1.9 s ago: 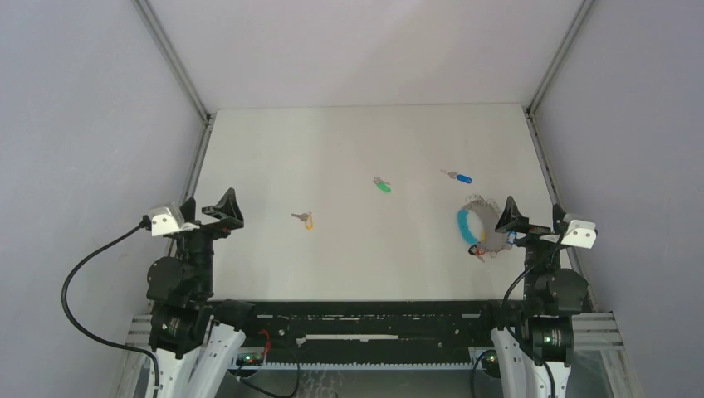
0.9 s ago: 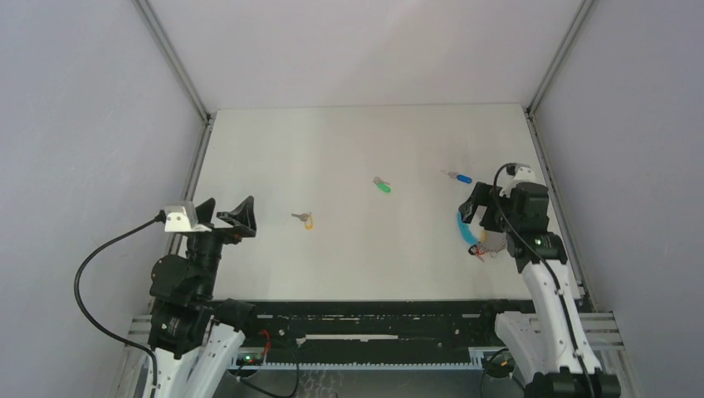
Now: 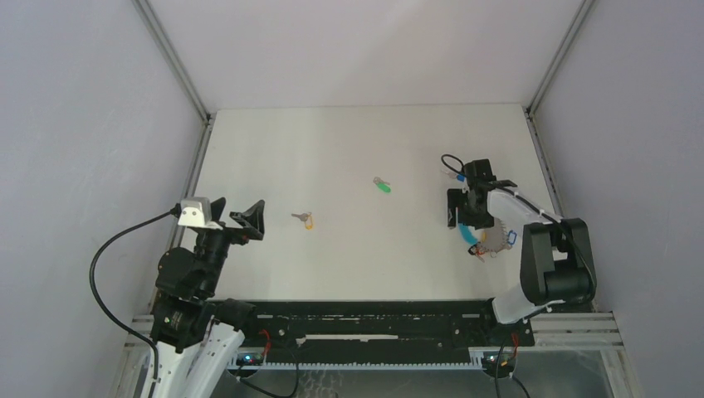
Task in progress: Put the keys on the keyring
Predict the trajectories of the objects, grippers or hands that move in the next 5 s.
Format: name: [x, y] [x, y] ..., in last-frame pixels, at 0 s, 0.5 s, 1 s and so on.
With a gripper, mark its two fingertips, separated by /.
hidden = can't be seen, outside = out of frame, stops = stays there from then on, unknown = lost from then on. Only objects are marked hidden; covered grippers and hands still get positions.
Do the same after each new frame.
large metal keyring with blue handle and tagged keys: [484, 225] [480, 228] [426, 236] [389, 242] [376, 243] [374, 243] [372, 244] [366, 242] [364, 239] [363, 237] [359, 226]
robot's left gripper: [228, 196]/[262, 198] [230, 196]/[264, 199] [233, 196]/[267, 199] [256, 204]/[285, 203] [296, 222]/[315, 216] [328, 238]/[344, 230] [338, 251]/[353, 241] [348, 250]/[359, 240] [352, 240]/[357, 235] [355, 241]/[357, 239] [353, 231]/[353, 231]
robot's right gripper: [453, 226]/[476, 227] [446, 230]/[459, 228] [407, 248]/[417, 244] [347, 250]/[357, 243] [373, 245]/[391, 235] [394, 244]/[412, 240] [383, 253]/[401, 251] [370, 254]/[386, 253] [367, 254]/[382, 253] [367, 255]/[381, 253] [375, 245]/[391, 241]

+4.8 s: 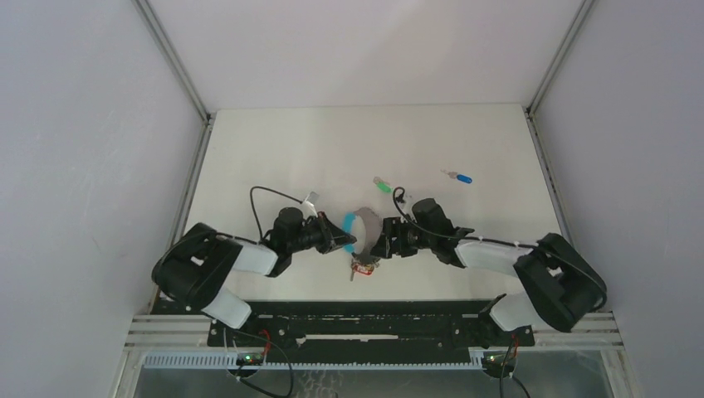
large metal keyring with blue handle and tagged keys: [362, 235] [353, 206] [347, 183] [346, 183] [345, 183] [346, 185] stops
robot's left gripper: [356, 239]/[356, 239] [342, 208]/[342, 208] [334, 185]/[334, 185] [331, 183]/[331, 183] [329, 185]/[329, 185] [331, 188]/[331, 188] stops
robot's right gripper: [370, 253]/[386, 250] [391, 231]/[410, 221] [391, 230]/[412, 205] [371, 231]/[387, 199] [361, 217]/[369, 200] [355, 215]/[357, 210] [351, 213]/[353, 210] stops

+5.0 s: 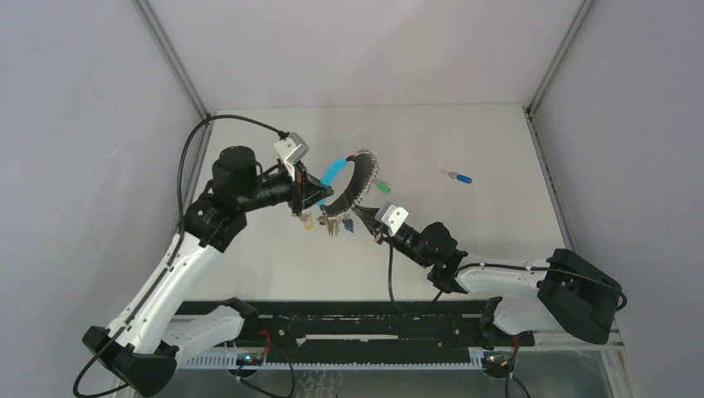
large metal keyring with blue handle and tagged keys: [349, 188] [348, 189] [347, 195] [346, 202] [345, 218] [345, 226] [353, 223] stops
robot's left gripper: [333, 190]/[333, 190] [333, 191]/[333, 191] [334, 194]/[334, 194] [338, 209]/[338, 209] [339, 221]/[340, 221] [324, 226]/[337, 224] [309, 214]/[324, 214] [339, 221]/[350, 229] [354, 219]/[361, 231] [358, 216]/[364, 230] [364, 221]/[366, 228]
robot's right gripper: [352, 208]/[353, 206] [354, 207]/[354, 207] [356, 213]/[356, 212] [361, 224]/[361, 223] [369, 227]/[369, 227] stops

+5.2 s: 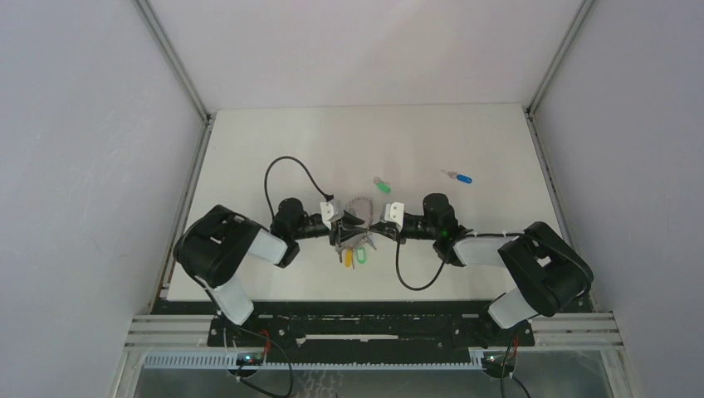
large metal keyring with blue handle and tagged keys: [356, 225] [356, 227] [356, 227] [355, 228] [347, 229] stops
robot's left gripper: [366, 223]/[367, 228] [368, 227]/[368, 230] [370, 229]/[370, 230] [369, 229]/[369, 229] [360, 220]/[360, 220] [352, 219]/[352, 219] [348, 227]/[348, 227] stops
robot's right gripper: [369, 227]/[369, 226] [370, 228]/[370, 228] [370, 228]/[370, 228] [371, 227]/[371, 226] [380, 225]/[381, 219] [374, 225]/[375, 216] [362, 221]/[363, 216] [354, 224]/[355, 219] stops

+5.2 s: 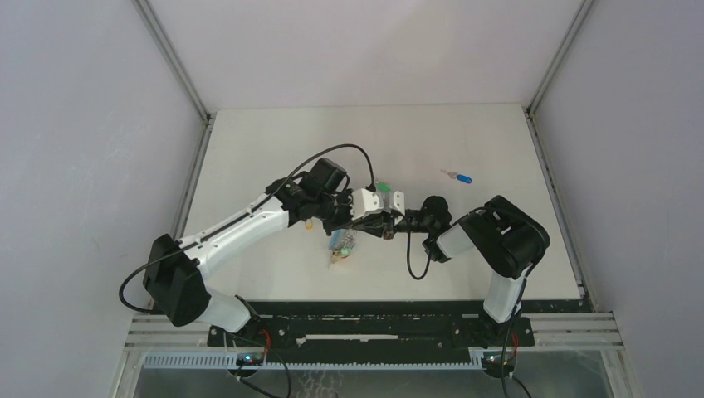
robot's right gripper: [351, 225]/[351, 224] [351, 225]/[351, 224] [354, 222]/[354, 221] [354, 224]/[354, 223] [355, 228]/[355, 228] [355, 229]/[355, 228] [355, 230]/[355, 229] [356, 229]/[356, 228] [367, 226]/[368, 220] [371, 224]/[372, 219] [362, 219]/[364, 214]

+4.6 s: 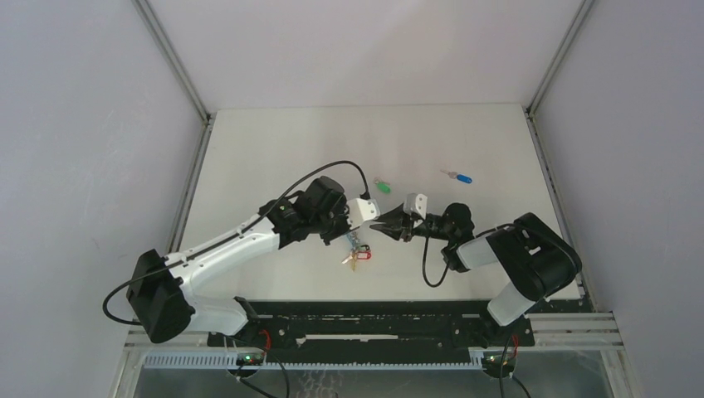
robot's right gripper: [369, 223]/[370, 218] [361, 217]/[363, 212] [357, 226]/[358, 220] [355, 233]/[356, 223] [356, 232]/[356, 225] [359, 238]/[359, 235] [361, 225]/[362, 217] [355, 222]/[355, 216] [351, 225]/[351, 219] [350, 227]/[350, 225] [350, 226]/[350, 226]

